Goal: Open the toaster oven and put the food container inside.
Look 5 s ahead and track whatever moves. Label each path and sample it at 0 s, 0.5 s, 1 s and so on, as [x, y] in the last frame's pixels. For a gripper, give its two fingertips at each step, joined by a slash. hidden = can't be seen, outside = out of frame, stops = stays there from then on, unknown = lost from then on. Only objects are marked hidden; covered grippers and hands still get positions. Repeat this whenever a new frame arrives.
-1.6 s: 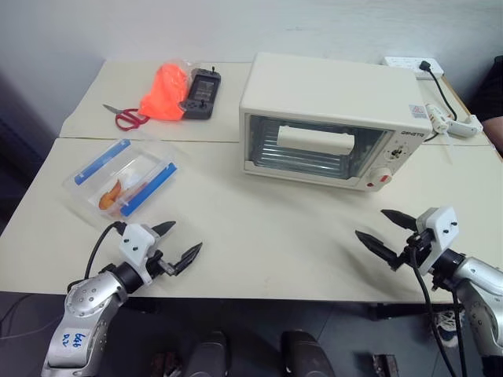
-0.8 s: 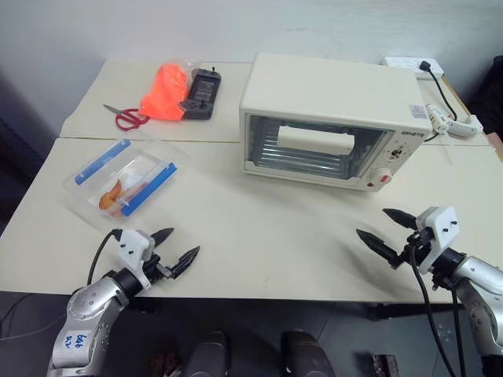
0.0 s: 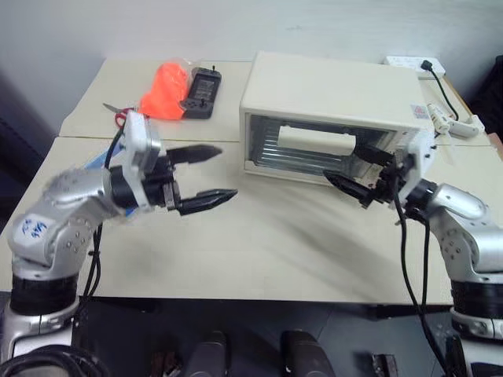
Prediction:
glass toaster oven door with white handle: [314, 148] [312, 148] [311, 150] [311, 159] [314, 166] [315, 183] [305, 209] stops
left gripper: [222, 150]/[238, 191] [226, 140]/[235, 161] [233, 129]/[235, 136] [248, 121]/[249, 126] [261, 133]/[261, 138] [268, 160]/[268, 164] [268, 194]/[269, 200] [229, 181]/[238, 196] [133, 163]/[160, 183] [94, 176]/[98, 185] [100, 184]/[104, 191]
right gripper: [348, 146]/[323, 172] [340, 150]/[314, 176] [333, 157]/[306, 183] [333, 174]/[304, 200] [353, 187]/[324, 213] [404, 192]/[377, 222] [439, 180]/[415, 215] [409, 167]/[390, 202] [381, 153]/[370, 191] [376, 153]/[367, 191] [380, 160]/[370, 197]

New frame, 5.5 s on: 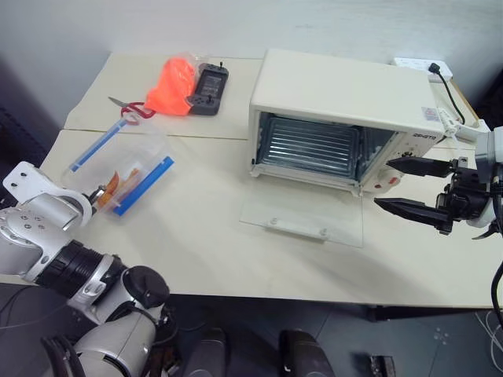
clear food container with blue clips and chicken wings: [120, 167] [197, 177] [281, 181] [293, 193] [296, 200] [296, 200] [296, 195] [300, 177] [303, 166] [306, 142] [307, 137]
left gripper: [103, 187]/[106, 192] [148, 170]/[147, 175] [227, 168]/[227, 172] [248, 167]/[248, 171] [248, 154]/[249, 159] [232, 166]/[232, 170] [229, 218]/[229, 222] [246, 207]/[246, 210] [253, 192]/[252, 196] [273, 151]/[273, 155] [271, 150]/[270, 154]
right gripper: [386, 163]/[374, 200] [398, 168]/[384, 203] [411, 172]/[394, 208] [413, 178]/[393, 213] [407, 189]/[392, 214] [368, 224]/[365, 233] [309, 261]/[309, 264] [314, 219]/[314, 222] [318, 199]/[318, 202] [317, 163]/[317, 167] [317, 148]/[317, 152]

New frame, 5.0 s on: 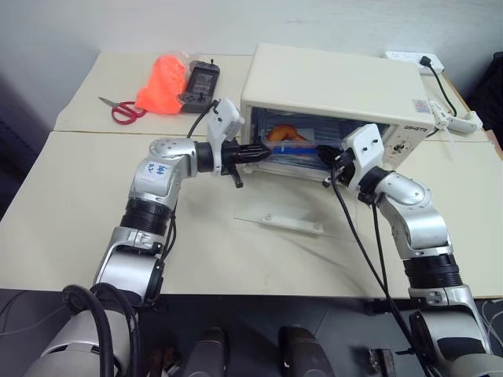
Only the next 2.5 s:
glass toaster oven door with white handle: [299, 206] [299, 206] [299, 206] [302, 194] [312, 166] [319, 144]
left gripper: [271, 150]/[270, 154] [243, 148]/[243, 163] [211, 145]/[211, 176] [202, 145]/[201, 183] [206, 140]/[206, 179] [209, 135]/[211, 174]
right gripper: [317, 148]/[317, 152] [335, 185]/[335, 189] [360, 232]/[360, 235] [357, 233]/[357, 236] [357, 193]/[356, 196] [362, 166]/[360, 169]

